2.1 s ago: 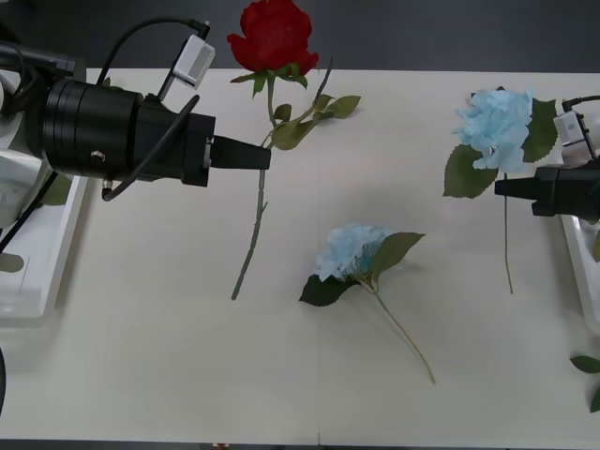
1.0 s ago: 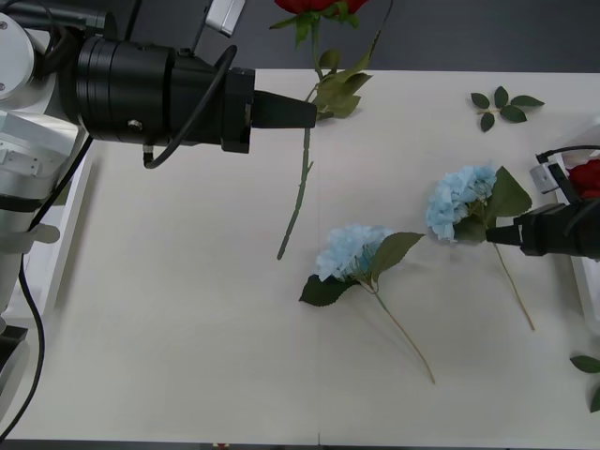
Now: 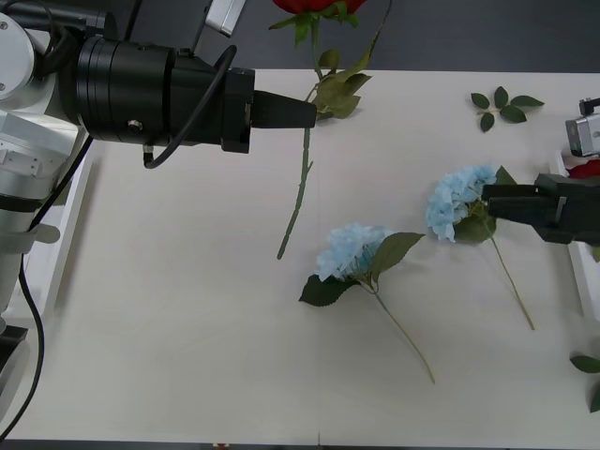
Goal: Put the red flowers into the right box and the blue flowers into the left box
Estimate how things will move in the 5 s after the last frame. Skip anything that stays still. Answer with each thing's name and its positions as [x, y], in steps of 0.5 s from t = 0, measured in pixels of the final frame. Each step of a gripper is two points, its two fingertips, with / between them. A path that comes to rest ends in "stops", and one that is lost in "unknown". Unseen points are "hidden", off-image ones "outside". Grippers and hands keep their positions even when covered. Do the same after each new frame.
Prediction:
red rose: [318, 70] [318, 70] [318, 70] [318, 70] [317, 72] [338, 75] [445, 85] [552, 95] hidden hidden hidden
robot's left gripper: [313, 114]/[313, 114] [313, 114]/[313, 114] [313, 114]/[313, 114] [313, 114]/[313, 114] [315, 117]/[311, 110] [319, 122]/[308, 107] [306, 123]/[294, 107] [220, 177]/[214, 129] [150, 196]/[150, 146] [137, 196]/[136, 147] [137, 196]/[136, 147]
robot's right gripper: [489, 203]/[484, 192] [404, 226]/[401, 212] [314, 209]/[321, 191] [259, 190]/[268, 181] [261, 179]/[262, 179] [272, 179]/[273, 179] [416, 180]/[417, 180] [578, 193]/[578, 193] outside outside outside

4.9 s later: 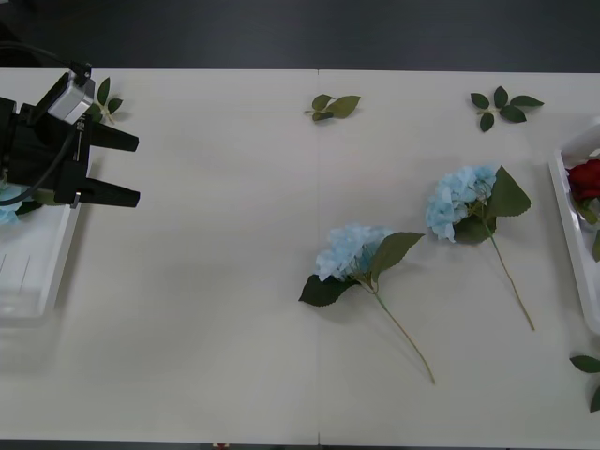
blue hydrangea: [480, 217] [480, 217] [480, 217] [480, 217] [480, 217] [480, 217] [477, 213] [471, 187] [437, 139] [383, 86] [349, 66]
robot's left gripper: [137, 196]/[136, 147] [137, 196]/[136, 147] [137, 195]/[136, 146] [137, 194]/[136, 146] [137, 194]/[136, 146] [137, 194]/[136, 146] [137, 194]/[136, 146] [137, 194]/[136, 146] [137, 194]/[136, 145] [143, 173]/[140, 124] [158, 175]/[156, 151]
robot's right gripper: outside outside [527, 220]/[576, 208] [487, 232]/[537, 214] [483, 245]/[531, 225] [471, 245]/[509, 232] [488, 233]/[488, 233] [473, 226]/[473, 226] [445, 167]/[445, 166] [370, 120]/[370, 120] [301, 74]/[301, 74]

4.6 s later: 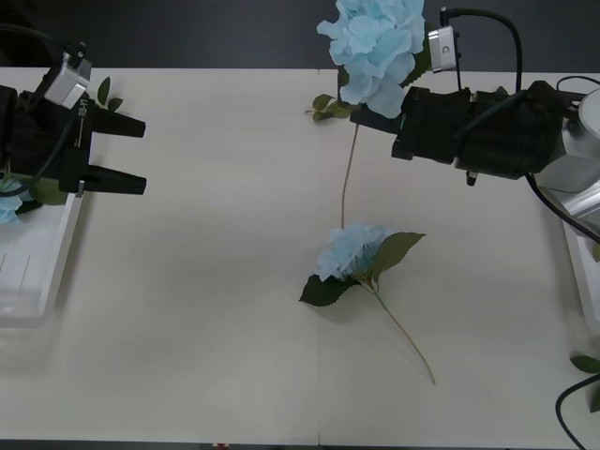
blue hydrangea: [372, 75] [344, 63] [315, 52] [296, 46] [291, 49] [285, 51] [179, 52] [47, 52] [9, 61] hidden hidden
robot's left gripper: [143, 181]/[143, 132] [172, 173]/[170, 157] [224, 166]/[223, 167] [274, 176]/[269, 175] [273, 176]/[273, 176] [273, 176]/[273, 176] [182, 152]/[182, 152] [9, 158]/[8, 158] outside outside outside
robot's right gripper: [353, 110]/[353, 109] [291, 70]/[291, 70] [266, 61]/[266, 62] [259, 69]/[259, 69] [259, 68]/[259, 68] [254, 72]/[264, 72] [258, 76]/[276, 66] [298, 163]/[318, 137] [325, 259]/[350, 219] [403, 306]/[431, 260] [400, 315]/[429, 271]

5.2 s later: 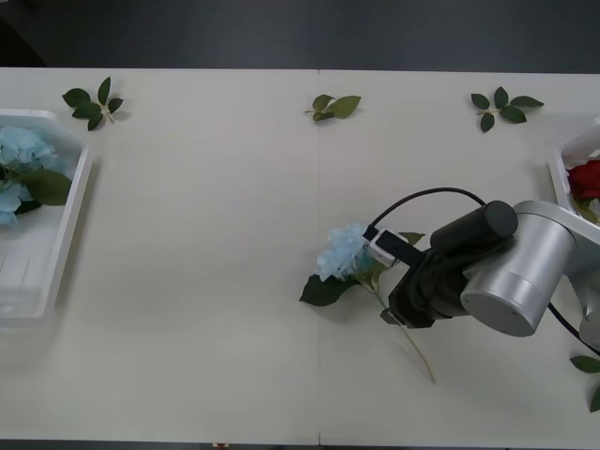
blue hydrangea: [363, 277] [363, 277] [363, 277] [361, 277] [357, 228] [353, 167] [325, 92] [306, 47] [298, 36] stops
robot's left gripper: outside outside [7, 211]/outside [84, 220]/[79, 182] [89, 217]/[91, 164] [111, 224]/[119, 170] [111, 224]/[119, 170] [125, 217]/[133, 184] [174, 199]/[183, 187] [233, 190]/[234, 180] [269, 192]/[267, 187]
robot's right gripper: [386, 314]/[417, 273] [376, 318]/[408, 279] [382, 329]/[412, 288] [383, 322]/[397, 304] [384, 313]/[384, 312] [359, 228]/[359, 227] [308, 149]/[308, 149] [275, 108]/[275, 108] [261, 86]/[261, 86] stops

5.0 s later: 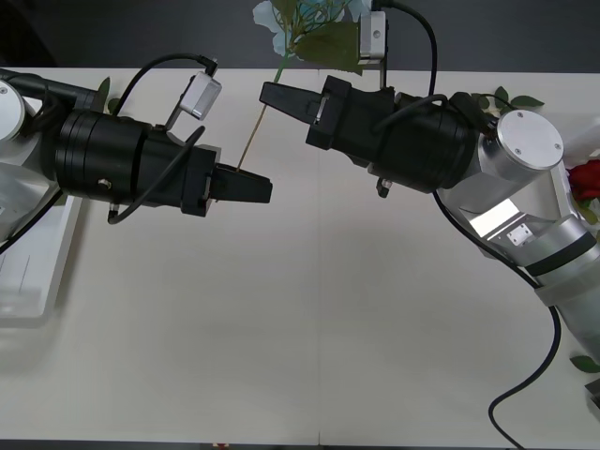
blue hydrangea: [298, 36] [228, 34] [159, 32] [89, 30] [27, 72] hidden hidden [4, 139] hidden hidden hidden
robot's left gripper: [269, 192]/[267, 187] [269, 190]/[269, 190] [237, 174]/[237, 174] [61, 176]/[61, 176] outside outside outside outside outside [56, 251]/[78, 194] [112, 236]/[132, 181]
robot's right gripper: [261, 86]/[261, 86] [261, 86]/[261, 86] [255, 83]/[267, 88] [272, 108]/[286, 101] [329, 179]/[331, 144] [350, 187]/[345, 151] stops

